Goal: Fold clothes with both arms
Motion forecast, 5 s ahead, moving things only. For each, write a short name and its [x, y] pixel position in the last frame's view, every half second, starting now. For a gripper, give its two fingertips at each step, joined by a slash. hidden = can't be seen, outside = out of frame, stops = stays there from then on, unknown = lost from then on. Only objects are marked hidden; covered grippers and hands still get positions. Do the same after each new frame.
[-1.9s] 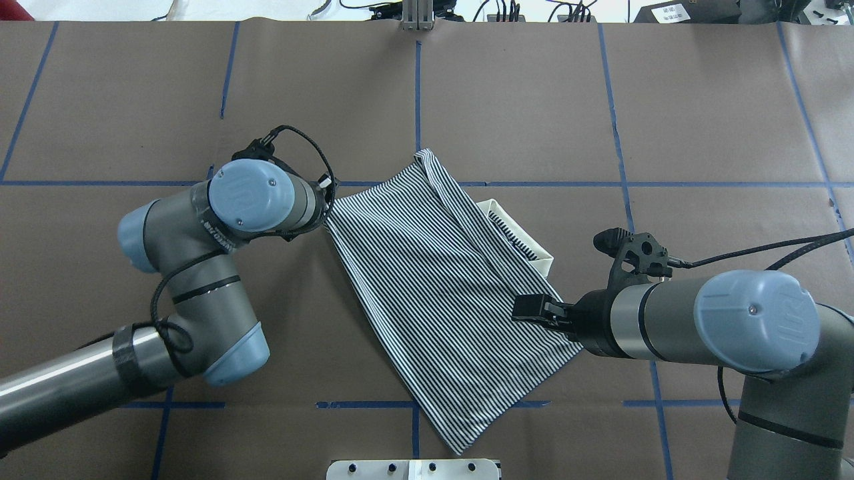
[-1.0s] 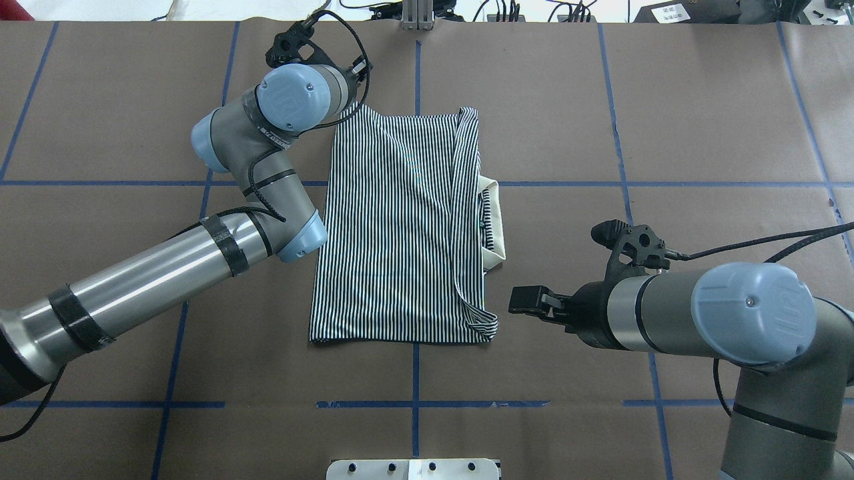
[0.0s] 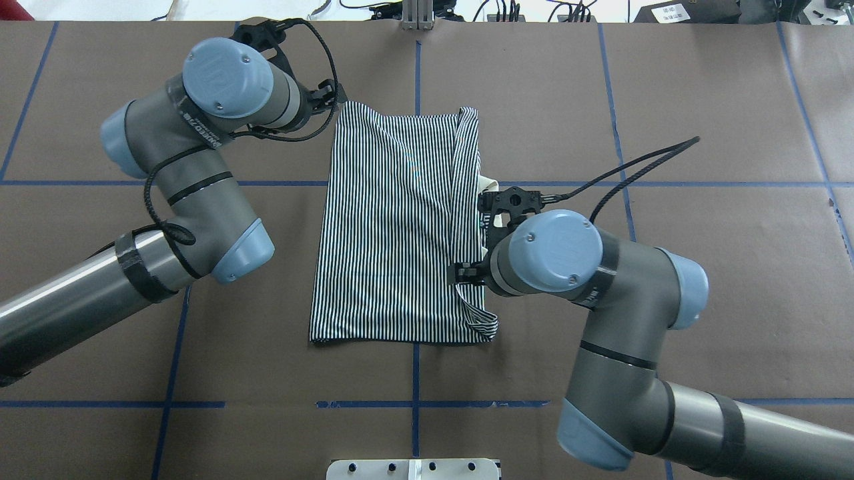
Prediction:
robot's left gripper: [287, 126]/[333, 106] [270, 137]/[318, 118] stops
robot's right gripper: [463, 278]/[515, 276] [452, 288]/[500, 278] [461, 302]/[509, 289] [472, 302]/[519, 288] [490, 290]/[537, 275] [509, 285]/[557, 268] [463, 301]/[511, 284] [464, 314]/[490, 304] [468, 314]/[484, 307] [479, 309]/[479, 309] [500, 308]/[500, 308]

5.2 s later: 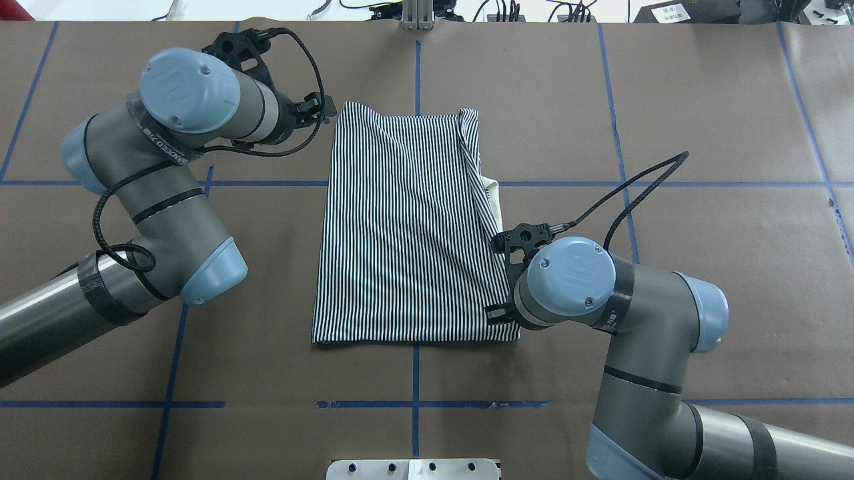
robot's left gripper: [276, 137]/[324, 118] [275, 137]/[323, 119] [277, 136]/[325, 117] [278, 136]/[327, 118] [278, 136]/[326, 118] [278, 136]/[326, 118] [281, 137]/[330, 119] [294, 145]/[343, 122] stops
robot's right gripper: [517, 315]/[517, 315] [516, 315]/[537, 312] [479, 235]/[526, 226] [473, 208]/[518, 193] [482, 208]/[526, 193] [523, 187]/[567, 170] [507, 156]/[552, 141] [477, 147]/[523, 134] [476, 152]/[518, 138] [481, 158]/[523, 143] [494, 144]/[534, 128]

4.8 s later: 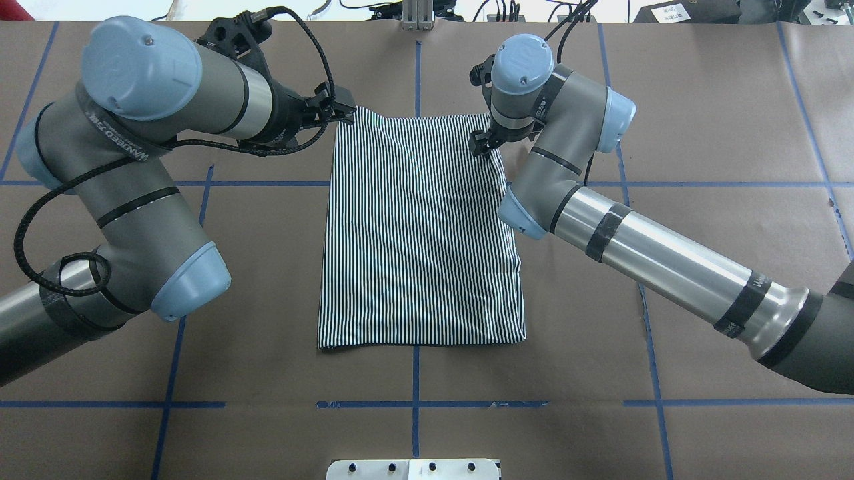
robot's left gripper: [298, 142]/[348, 118] [299, 143]/[349, 119] [291, 175]/[339, 147] [294, 286]/[338, 252] [306, 339]/[346, 305] [307, 347]/[345, 313] [310, 351]/[345, 321] [321, 344]/[338, 329] [332, 336]/[333, 335] stops
robot's right gripper: [487, 153]/[528, 137] [502, 140]/[543, 122] [497, 137]/[540, 121] [505, 173]/[555, 170] [504, 206]/[553, 206] [500, 208]/[549, 209] [499, 208]/[548, 209] [499, 208]/[548, 210] [500, 209]/[550, 210] [484, 227]/[535, 241] [463, 269]/[504, 304]

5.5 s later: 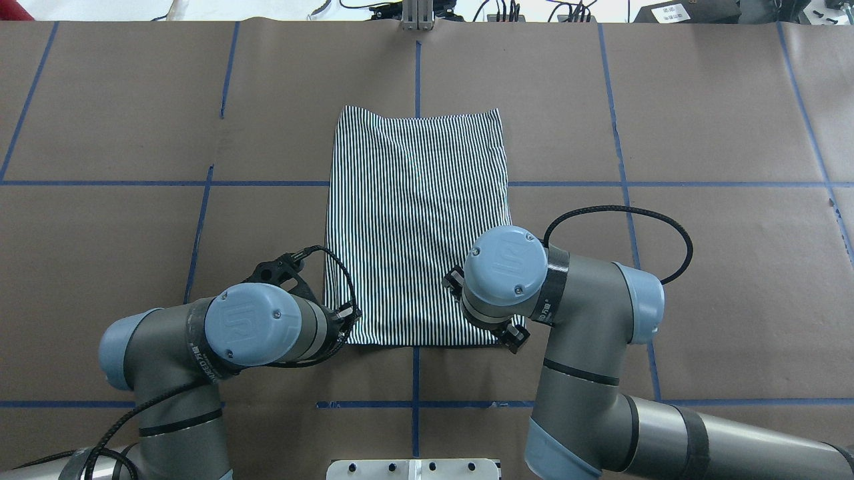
black-and-white striped shirt: [420, 232] [420, 232] [420, 232] [420, 232] [420, 232] [420, 232] [420, 233] [419, 235] [419, 236] [419, 236] [408, 272]
robot's left gripper: [337, 334]/[338, 333] [338, 334]/[339, 333] [338, 334]/[339, 333] [338, 334]/[339, 333] [338, 333]/[339, 333] [338, 333]/[339, 332] [338, 333]/[339, 332] [339, 334]/[340, 333] [339, 334]/[340, 333] [339, 337]/[340, 336] [343, 389]/[345, 388]
robot's right gripper: [461, 299]/[500, 336] [466, 303]/[504, 338] [464, 308]/[501, 342] [469, 310]/[506, 345] [471, 312]/[506, 345] [471, 316]/[501, 344] [470, 318]/[496, 343] [472, 322]/[489, 337] [476, 327]/[477, 328] [474, 324]/[475, 324] [476, 346]/[477, 347]

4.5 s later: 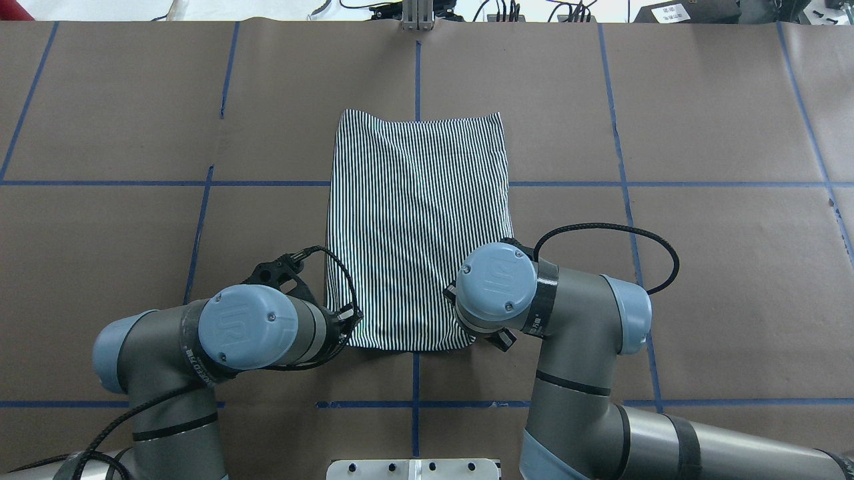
black-and-white striped shirt: [419, 236] [408, 273] [404, 276] [403, 265] [402, 253] [400, 241] stops
robot's left gripper: [339, 338]/[340, 337] [343, 390]/[345, 389] [336, 373]/[337, 372] [320, 287]/[322, 286] [321, 240]/[322, 239] [317, 222]/[318, 221] [305, 158]/[322, 144] [281, 135]/[320, 108] [281, 127]/[321, 99] stops
robot's right gripper: [475, 324]/[475, 324] [476, 346]/[477, 347] [470, 340]/[472, 341] [464, 259]/[465, 259] [437, 197]/[438, 197] [438, 180]/[439, 180] [434, 138]/[448, 152] [431, 110]/[467, 139] [417, 164]/[460, 188] [418, 249]/[465, 260] [414, 266]/[454, 259]

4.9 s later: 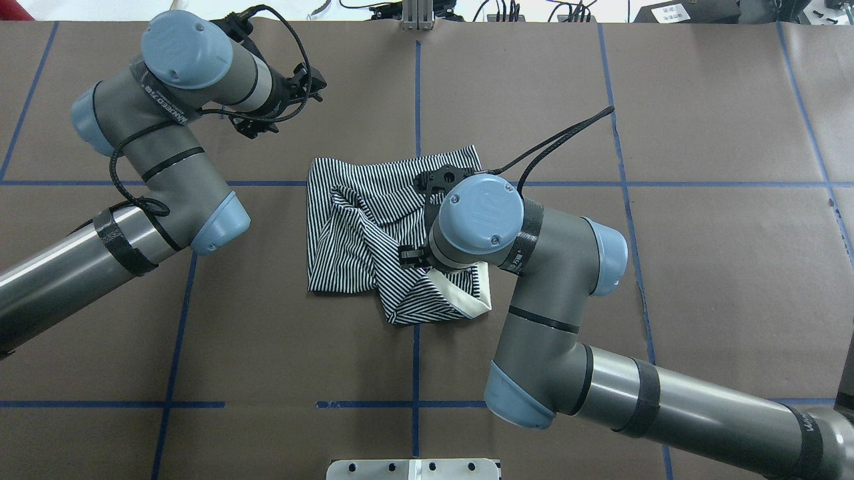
black-and-white striped shirt: [399, 235] [399, 235] [399, 235] [399, 235] [399, 235] [399, 232] [398, 225] [398, 220] stops
robot's left gripper: [276, 126]/[316, 98] [271, 130]/[311, 102] [271, 130]/[311, 102] [270, 131]/[310, 103] [272, 129]/[312, 101] [270, 126]/[310, 97] [272, 126]/[311, 98] [293, 144]/[326, 121] [320, 181]/[346, 164] [318, 185]/[342, 170] [322, 185]/[342, 173]
robot's right gripper: [417, 264]/[456, 259] [406, 287]/[441, 272] [417, 292]/[441, 280] [425, 290]/[436, 285] [430, 288]/[431, 287] [429, 275]/[430, 274] [430, 248]/[431, 248] [434, 228]/[434, 228] [431, 221]/[432, 221] stops

